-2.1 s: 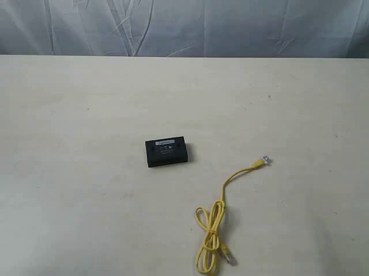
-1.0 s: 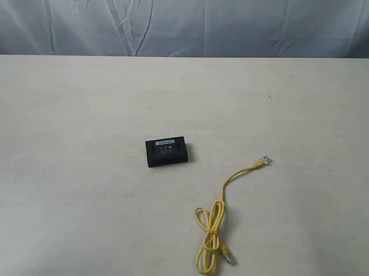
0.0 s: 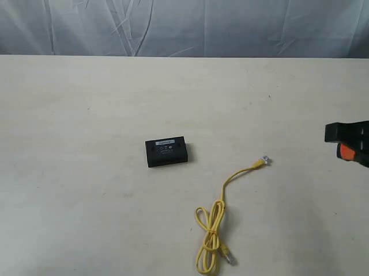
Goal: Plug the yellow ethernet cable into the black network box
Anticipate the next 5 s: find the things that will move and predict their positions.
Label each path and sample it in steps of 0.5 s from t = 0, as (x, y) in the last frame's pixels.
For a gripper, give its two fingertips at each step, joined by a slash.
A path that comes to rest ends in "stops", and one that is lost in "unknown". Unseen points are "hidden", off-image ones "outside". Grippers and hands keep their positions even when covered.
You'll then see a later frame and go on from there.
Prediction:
black network box: (167, 152) (167, 152) (167, 152) (167, 152) (167, 152) (167, 152) (167, 152) (167, 152) (167, 152) (167, 152) (155, 152)
yellow ethernet cable: (219, 222) (219, 222) (219, 222) (219, 222) (219, 222) (247, 218) (283, 204) (278, 206) (272, 209) (271, 209) (267, 205)
robot's right gripper: (342, 150)/(343, 150) (257, 175)/(257, 175) (218, 195)/(218, 195) (213, 188)/(236, 187) (216, 187)/(239, 187) (225, 186)/(226, 186) (234, 191)/(234, 190) (227, 212)/(229, 188) (207, 185)/(224, 165) (199, 202)/(218, 186) (206, 193)/(207, 192)

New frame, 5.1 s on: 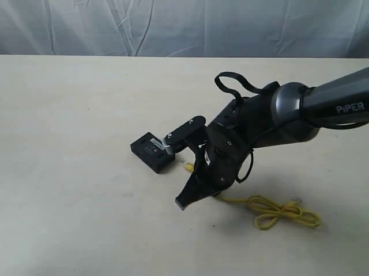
yellow ethernet cable: (266, 205) (295, 198) (285, 200) (282, 204) (283, 207) (266, 205) (239, 201) (213, 198) (234, 200) (259, 189) (284, 194)
robot's left gripper: outside outside outside outside outside outside outside (58, 122)/(58, 122) (59, 121)/(59, 121) (105, 96)/(105, 96) (143, 113)/(143, 113)
robot's right gripper: (211, 192)/(212, 191) (238, 194)/(239, 192) (221, 198)/(222, 196) (223, 201)/(224, 200) (226, 206)/(228, 204) (219, 203)/(220, 202) (218, 203)/(219, 201) (156, 194)/(157, 192) (176, 190)/(177, 189) (195, 179)/(196, 178) (235, 180)/(236, 178)

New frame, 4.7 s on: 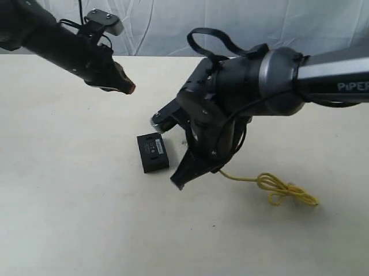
yellow ethernet cable: (268, 182) (296, 201) (288, 201) (281, 201) (274, 199) (270, 193) (265, 186) (260, 183) (255, 180) (253, 179) (250, 174)
robot's left gripper: (134, 90)/(134, 90) (144, 128)/(144, 128) (138, 150)/(138, 150) (123, 147)/(123, 147) (150, 142)/(151, 143) (139, 151)/(139, 151) (137, 144)/(137, 144) (143, 150)/(143, 150) (145, 152)/(145, 152) stops
robot's right gripper: (211, 168)/(213, 166) (235, 189)/(237, 188) (230, 187)/(231, 185) (229, 187)/(230, 185) (215, 198)/(216, 196) (221, 190)/(222, 189) (212, 189)/(213, 187) (199, 186)/(199, 184) (201, 186)/(202, 184) (200, 185)/(200, 183) (205, 176)/(206, 174)

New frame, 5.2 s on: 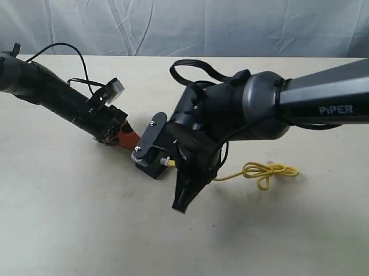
yellow ethernet cable: (248, 171) (255, 178) (253, 177) (250, 175) (250, 174) (248, 172) (248, 173) (252, 176) stops
robot's right gripper: (199, 175)/(200, 174) (207, 185)/(207, 184) (201, 182)/(202, 181) (200, 180)/(200, 178) (203, 182)/(203, 180) (199, 179)/(199, 177) (197, 178)/(197, 177) (199, 179)/(200, 177) (199, 179)/(200, 177) (200, 179)/(201, 178) (202, 183)/(203, 181)

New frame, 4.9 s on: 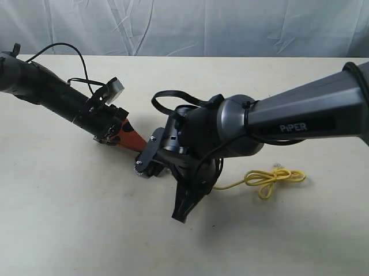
robot's right gripper: (203, 184)/(204, 183) (202, 179)/(203, 177) (199, 178)/(200, 177) (199, 178)/(199, 177) (199, 179)/(200, 177) (198, 179)/(199, 178) (197, 179)/(198, 178) (200, 179)/(200, 178) (202, 178)/(202, 176) (202, 181)/(203, 179) (202, 182)/(203, 180)

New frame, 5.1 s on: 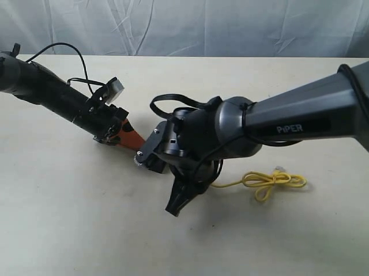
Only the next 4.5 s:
yellow ethernet cable: (252, 180) (252, 180) (248, 180) (248, 171) (246, 167) (246, 167) (246, 167) (245, 168) stops
robot's right gripper: (202, 180)/(202, 179) (201, 179)/(202, 177) (197, 179)/(198, 178) (197, 175)/(198, 174) (196, 173)/(197, 172) (198, 174)/(198, 172) (198, 174)/(199, 172) (195, 174)/(196, 172) (198, 176)/(199, 174) (196, 177)/(196, 175)

